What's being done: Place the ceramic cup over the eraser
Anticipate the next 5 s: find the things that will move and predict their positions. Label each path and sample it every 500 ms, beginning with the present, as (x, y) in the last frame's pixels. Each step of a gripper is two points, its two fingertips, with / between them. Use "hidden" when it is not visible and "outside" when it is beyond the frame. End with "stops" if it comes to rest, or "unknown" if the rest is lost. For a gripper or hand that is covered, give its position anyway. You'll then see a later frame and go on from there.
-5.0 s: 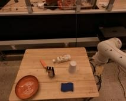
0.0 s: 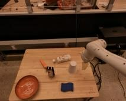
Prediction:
robot's right gripper: (82, 68)/(78, 55) (79, 68)/(74, 55) (78, 68)/(72, 56) (76, 68)/(71, 56) (76, 68)/(70, 57) (75, 69)/(69, 57) (75, 69)/(69, 57) (75, 69)/(69, 58) (75, 69)/(69, 58) (75, 69)/(69, 58) (72, 67)/(70, 62)

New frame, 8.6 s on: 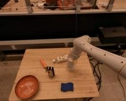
white ceramic cup: (71, 64) (69, 64) (68, 64) (67, 63) (67, 64) (66, 64) (66, 64) (65, 65) (64, 63) (64, 61) (61, 61)
robot's right gripper: (71, 62)/(69, 59) (72, 64)/(66, 56) (70, 63)/(66, 56) (68, 61)/(67, 58) (70, 64)/(65, 57) (69, 63)/(63, 55) (67, 61)/(64, 57) (64, 61)/(64, 60) (63, 58)/(63, 58) (63, 57)/(62, 56) (59, 57)/(58, 56)

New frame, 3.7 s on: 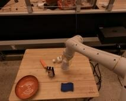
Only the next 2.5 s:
white ceramic cup: (65, 65) (64, 62) (63, 61) (59, 62) (55, 63) (52, 63)
robot's right gripper: (64, 59)/(63, 59) (63, 58)/(63, 58) (61, 57)/(60, 56) (57, 57)/(56, 57) (54, 58)/(53, 57) (51, 59)/(50, 58)

